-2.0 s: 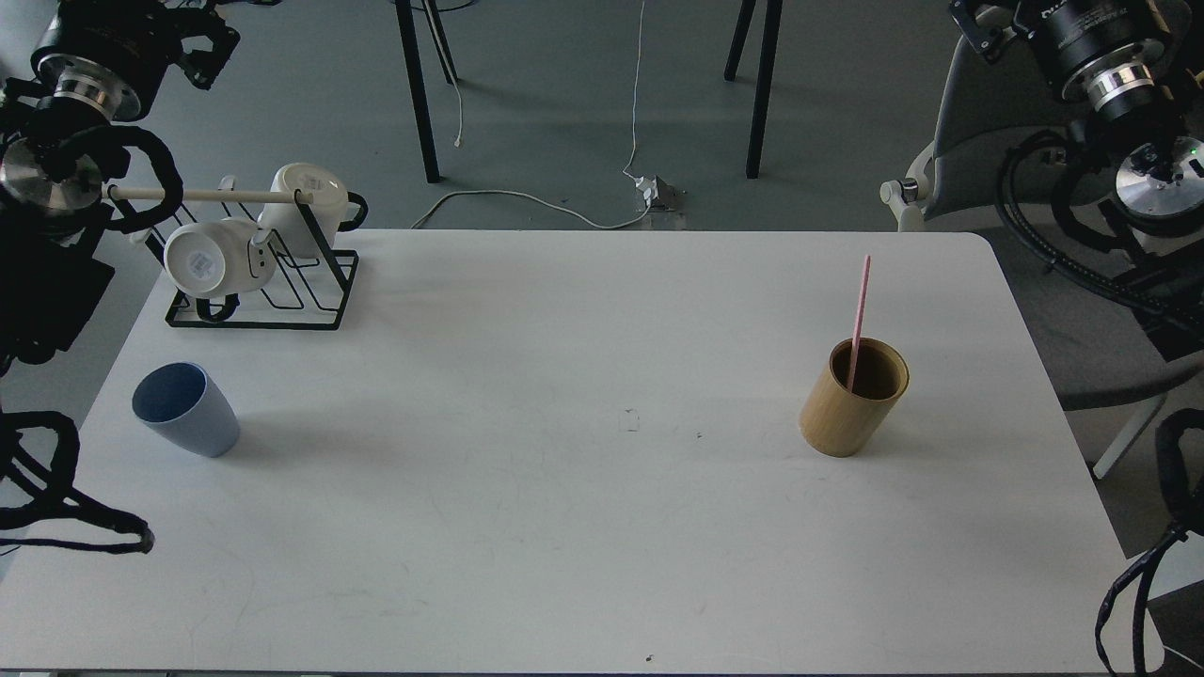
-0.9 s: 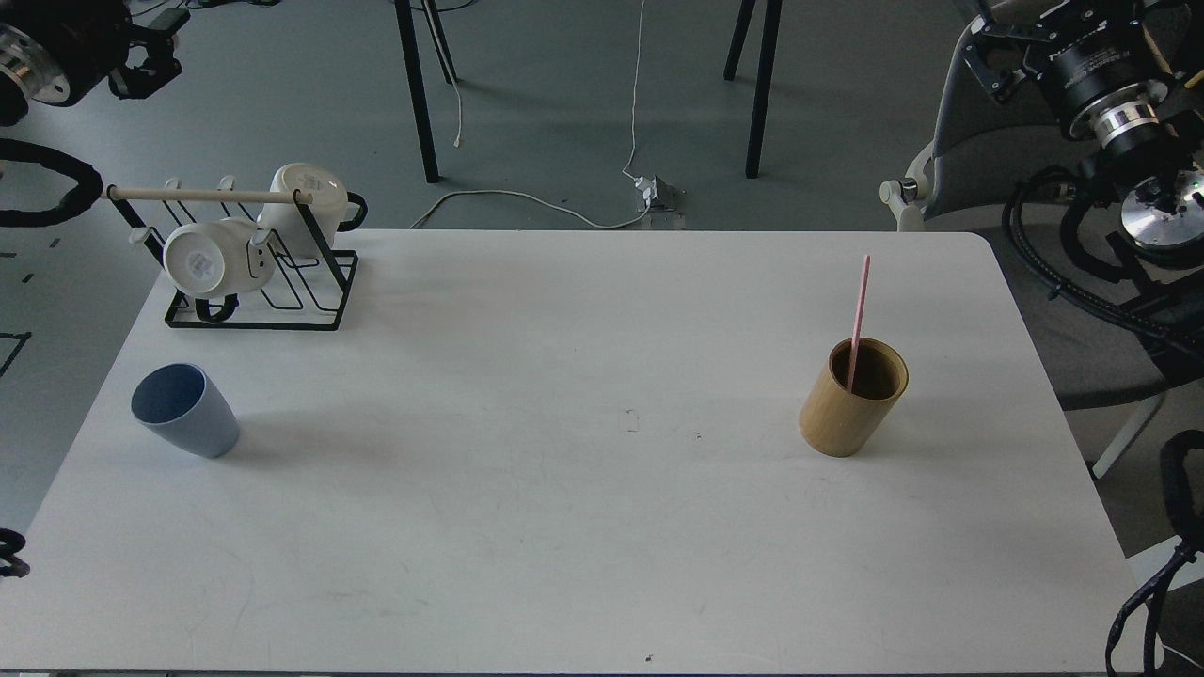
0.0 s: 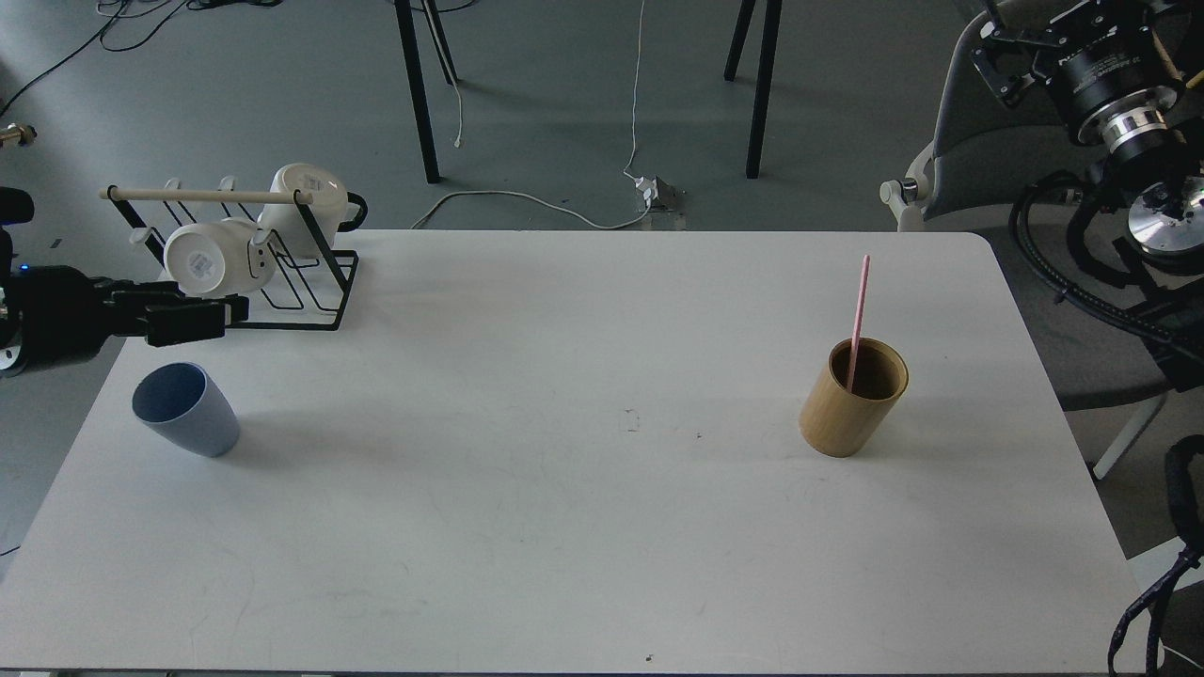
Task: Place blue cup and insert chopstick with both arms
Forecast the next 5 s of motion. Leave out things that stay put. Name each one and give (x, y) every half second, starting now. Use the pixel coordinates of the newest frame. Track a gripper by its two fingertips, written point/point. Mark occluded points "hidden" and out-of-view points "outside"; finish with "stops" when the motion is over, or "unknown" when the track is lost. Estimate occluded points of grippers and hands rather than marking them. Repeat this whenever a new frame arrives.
blue cup: (186, 410) (186, 410) (189, 410) (209, 391) (256, 333) (478, 291) (650, 384) (643, 415) stops
robot's left gripper: (233, 306)/(165, 293) (164, 372)/(107, 368) (163, 394)/(118, 392) (151, 386)/(142, 386) (190, 327)/(189, 327) (421, 246)/(421, 245) (645, 352)/(644, 350) (617, 373)/(612, 368) (633, 382)/(580, 336) (559, 86)/(526, 146) outside/(410, 24)
robot's right gripper: outside outside/(989, 7) outside/(986, 15) outside/(990, 25) outside/(1006, 25) outside outside outside outside outside/(1051, 22) (914, 126)/(977, 130)

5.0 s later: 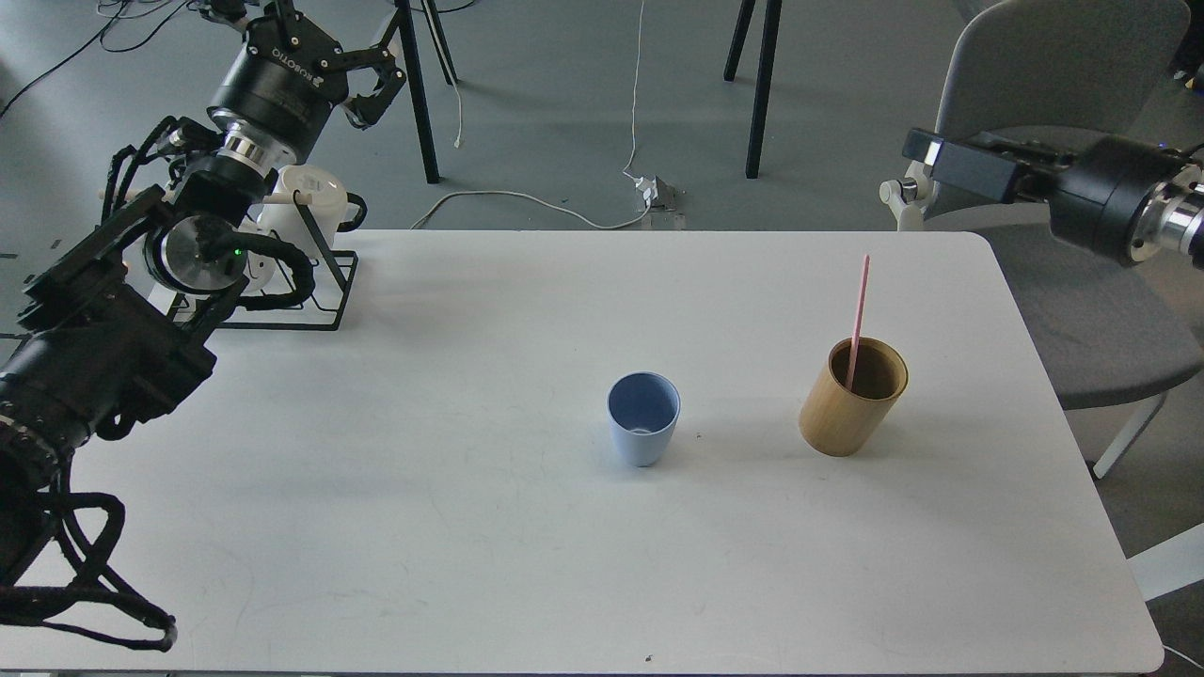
pink chopstick: (856, 348) (856, 348) (856, 348) (840, 285) (812, 178) (695, 186) (640, 313) (654, 340) (659, 344) (660, 354) (656, 357)
robot's left gripper: outside/(407, 26) (267, 0)/(347, 74) (279, 6)/(357, 79) outside/(362, 73) outside/(357, 67) outside/(359, 63) outside/(355, 61) stops
robot's right gripper: (914, 131)/(977, 134) (877, 284)/(915, 274) (842, 298)/(861, 294) (839, 308)/(840, 308) (893, 176)/(893, 176) (687, 130)/(687, 130) (627, 265)/(628, 265) (632, 305)/(659, 298) (636, 305)/(667, 299) (637, 313)/(668, 307) (646, 314)/(648, 313)

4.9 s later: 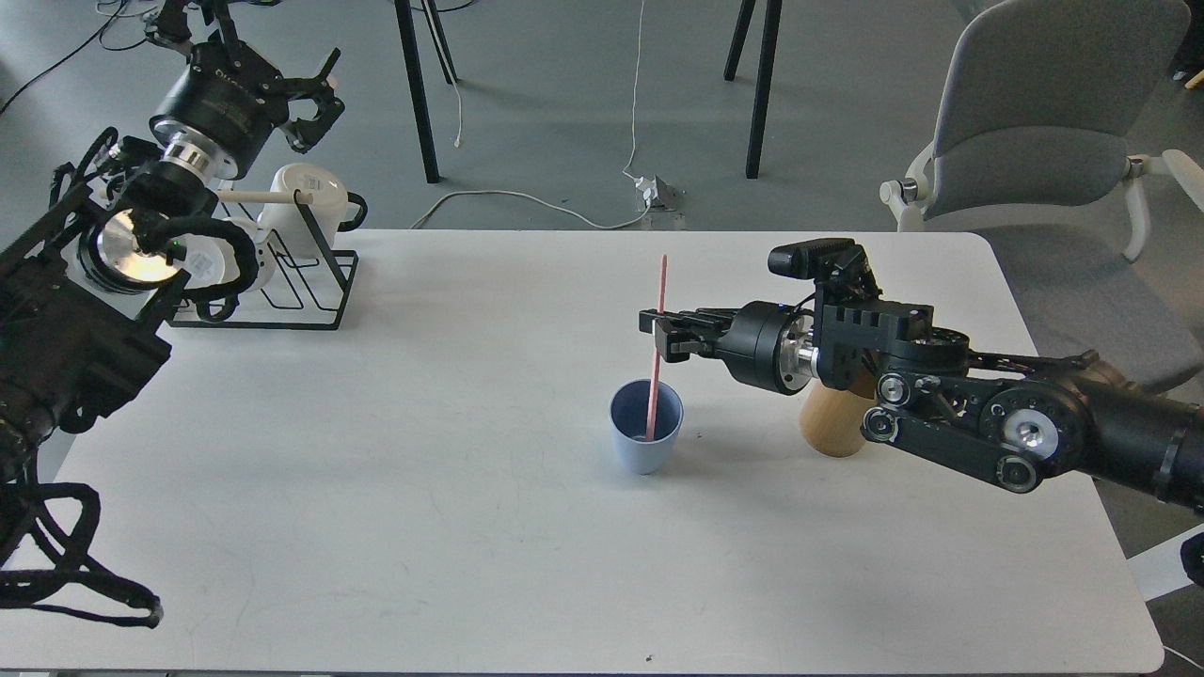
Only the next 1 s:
pink chopstick: (657, 355) (650, 366) (643, 376)
robot's right gripper: (645, 313)/(648, 313) (635, 313)/(661, 308) (646, 231)/(702, 241)

